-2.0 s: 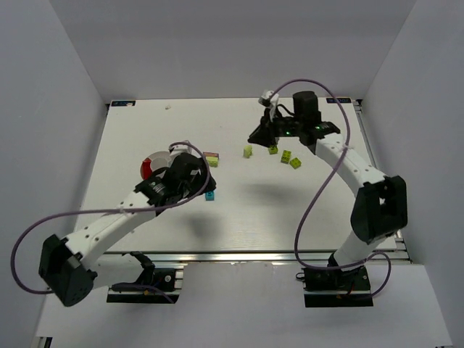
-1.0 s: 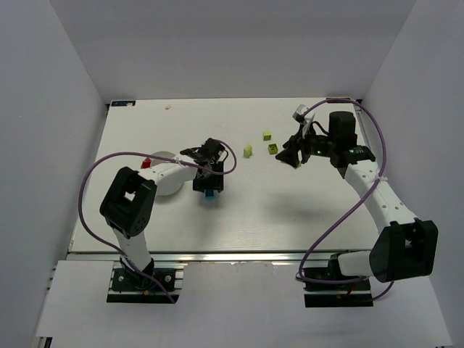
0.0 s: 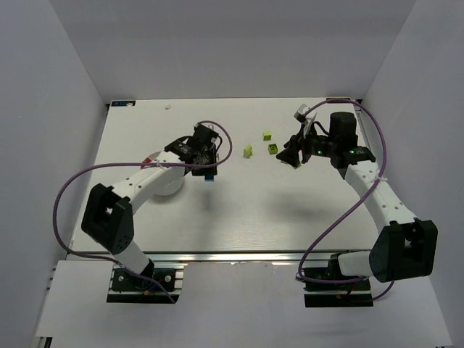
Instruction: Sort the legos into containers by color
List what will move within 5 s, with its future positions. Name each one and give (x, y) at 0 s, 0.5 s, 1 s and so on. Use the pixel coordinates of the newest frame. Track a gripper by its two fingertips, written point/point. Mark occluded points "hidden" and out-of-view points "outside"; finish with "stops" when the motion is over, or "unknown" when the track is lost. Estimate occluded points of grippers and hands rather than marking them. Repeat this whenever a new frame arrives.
turquoise square brick: (209, 176) (183, 159) (180, 160) (178, 163) stops
robot's left gripper: (205, 173)/(213, 172) (178, 156)/(186, 155) (171, 154)/(179, 155) (169, 155)/(177, 156) (168, 155)/(179, 157) (168, 155)/(179, 157) (182, 148)/(198, 149) (203, 157)/(220, 155) (205, 162)/(221, 160) (204, 161)/(219, 160) (205, 160)/(216, 160)

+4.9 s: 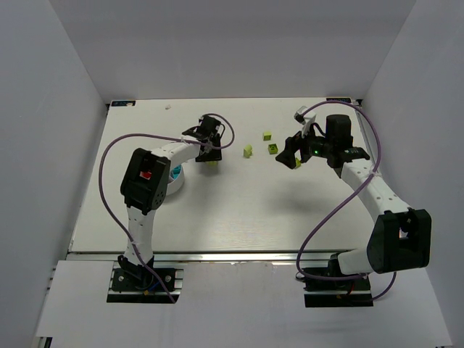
purple and orange brick: hidden (231, 180) (236, 183) (241, 183) (243, 181) (246, 172) (248, 164) (231, 167) (195, 178) (169, 187) (166, 183)
robot's left gripper: (205, 160)/(216, 159) (210, 176)/(222, 176) (228, 184)/(238, 187) (232, 182)/(242, 185) (233, 180)/(243, 184) (232, 183)/(242, 187) (228, 185)/(238, 189) (220, 177)/(232, 178) (197, 133)/(211, 131) (190, 125)/(204, 123) (186, 127)/(200, 124)
robot's right gripper: (276, 157)/(290, 145) (260, 165)/(272, 158) (235, 168)/(249, 169) (233, 174)/(246, 177) (234, 179)/(239, 181) (239, 173)/(243, 176) (247, 168)/(252, 169) (249, 167)/(252, 163) (204, 186)/(207, 181) (173, 192)/(177, 188) (171, 189)/(176, 185)

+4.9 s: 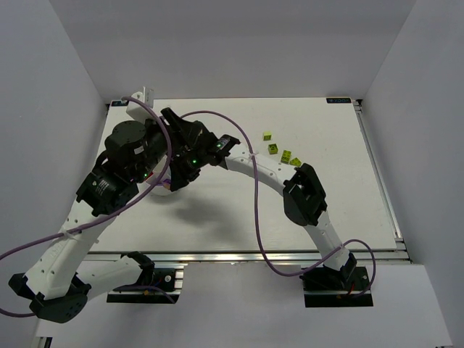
robot's left gripper: (186, 127)/(199, 124) (185, 127)/(198, 124) (175, 124)/(189, 120) (174, 124)/(188, 120) (173, 126)/(187, 122) (174, 127)/(187, 123) (174, 125)/(187, 121) (173, 125)/(187, 121) (173, 125)/(187, 121) (173, 125)/(187, 121) (177, 129)/(190, 125)
robot's right gripper: (171, 190)/(176, 186) (169, 186)/(174, 182) (164, 177)/(169, 174) (159, 180)/(164, 177) (158, 180)/(163, 176) (158, 180)/(163, 176) (158, 180)/(163, 176) (158, 180)/(164, 176) (158, 180)/(164, 176) (159, 172)/(165, 168) (197, 161)/(206, 148)

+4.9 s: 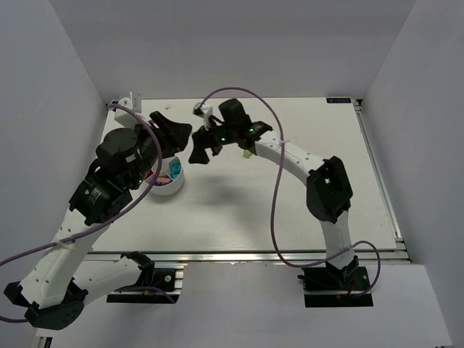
lime rectangular brick: hidden hidden (171, 140) (166, 143) (164, 148) (163, 151) (162, 153) (162, 156) (164, 157) hidden hidden
robot's left gripper: (176, 128)/(189, 124) (171, 129)/(185, 124) (163, 140)/(176, 136) (157, 143)/(170, 139) (158, 151)/(170, 148) (156, 151)/(168, 148) (154, 154)/(167, 151) (151, 157)/(168, 153) (180, 127)/(197, 122) (229, 146)/(245, 136) (237, 154)/(251, 140)
robot's right gripper: (189, 161)/(199, 148) (243, 149)/(245, 146) (274, 141)/(275, 141) (280, 142)/(281, 141) (281, 143)/(283, 141) (282, 143)/(285, 140) (282, 143)/(285, 140) (282, 144)/(287, 137) (284, 149)/(298, 138) (290, 148)/(302, 138) (292, 152)/(304, 143)

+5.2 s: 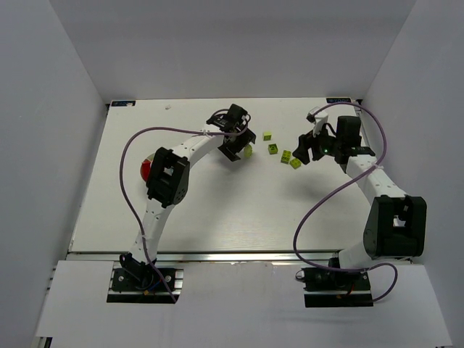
pale lime rounded brick: (248, 152) (247, 152) (249, 150) (230, 142) (166, 148) (161, 152) (157, 153) stops
robot's left gripper: (238, 157)/(252, 143) (241, 156)/(252, 144) (245, 151)/(251, 145) (223, 143)/(231, 138) (158, 147)/(167, 143) (155, 151)/(164, 149) (152, 153)/(162, 150) (149, 151)/(164, 146) (133, 141)/(153, 130) (134, 161)/(153, 148) (133, 161)/(152, 147)
robot's right gripper: (293, 153)/(306, 144) (295, 153)/(308, 144) (295, 152)/(308, 143) (294, 153)/(306, 144) (293, 154)/(304, 145) (292, 155)/(303, 146) (291, 152)/(302, 143) (286, 149)/(299, 139) (264, 126)/(280, 120) (260, 134)/(273, 130) (262, 135)/(271, 132)

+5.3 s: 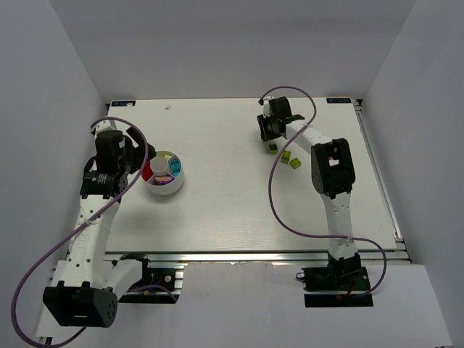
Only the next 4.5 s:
small pale lime square brick: hidden (239, 136) (176, 143) (161, 148) (159, 152) hidden hidden (164, 156) hidden (164, 156)
robot's left gripper: (132, 161)/(151, 148) (129, 157)/(148, 144) (126, 157)/(144, 143) (123, 160)/(142, 145) (123, 161)/(142, 146) (123, 161)/(142, 146) (124, 160)/(142, 145) (143, 162)/(159, 149) (155, 169)/(170, 156) (156, 170)/(169, 158)
robot's right gripper: (263, 138)/(270, 135) (237, 137)/(242, 134) (166, 138)/(170, 136) (160, 147)/(166, 146) (160, 152)/(166, 151) (159, 153)/(168, 152) (157, 152)/(168, 149) (236, 117)/(242, 108) (300, 167)/(315, 158) (295, 167)/(309, 158)

